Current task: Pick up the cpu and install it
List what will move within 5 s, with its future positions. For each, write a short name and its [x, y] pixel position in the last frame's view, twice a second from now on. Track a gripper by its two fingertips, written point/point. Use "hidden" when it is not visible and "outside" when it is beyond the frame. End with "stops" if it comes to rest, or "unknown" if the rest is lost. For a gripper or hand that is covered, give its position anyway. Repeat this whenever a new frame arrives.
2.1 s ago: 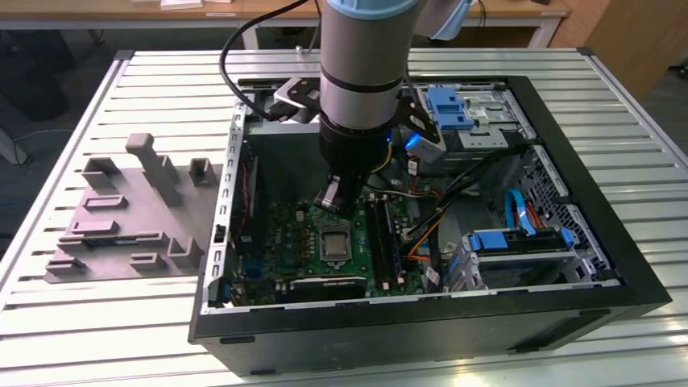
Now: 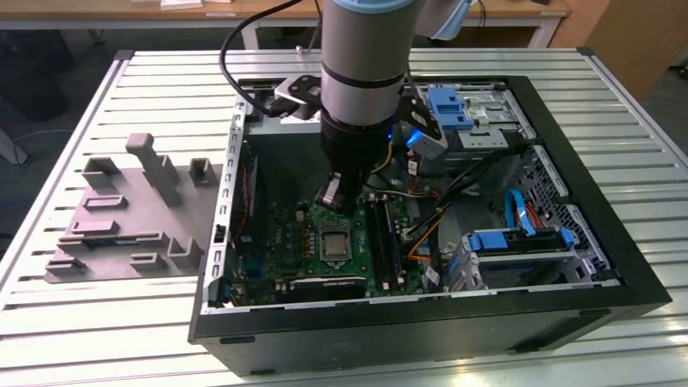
gripper: [350, 215]/[349, 215] [350, 213]/[350, 213] [353, 212]/[353, 212] [359, 209]/[359, 210] [363, 205]/[363, 206] [364, 204]/[364, 204] stops

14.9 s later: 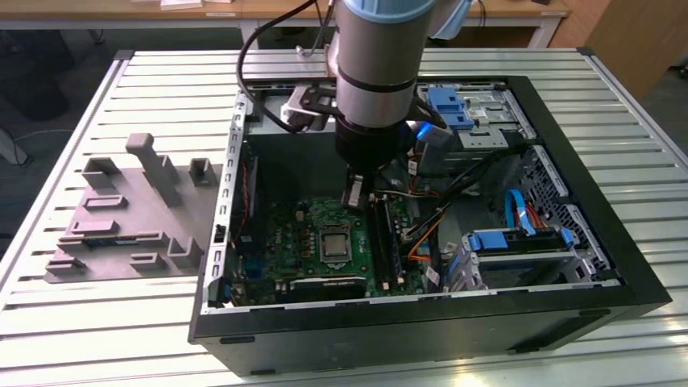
gripper: [361, 214]/[361, 215] [361, 215]/[361, 215] [361, 215]/[361, 215] [361, 215]/[361, 215] [361, 215]/[361, 216] [360, 217]/[360, 217] [360, 219]/[360, 219] [360, 223]/[360, 224] [361, 227]/[361, 227] [361, 229]/[361, 229] [361, 234]/[361, 234]

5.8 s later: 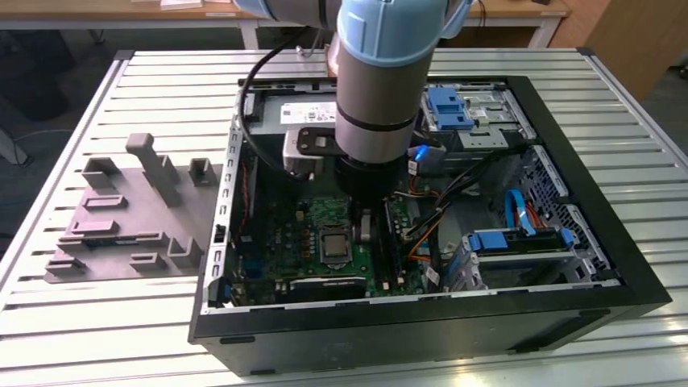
gripper: [362, 241]/[362, 241] [361, 246]/[361, 246] [362, 249]/[362, 250] [362, 251]/[362, 251] [362, 253]/[362, 254] stops

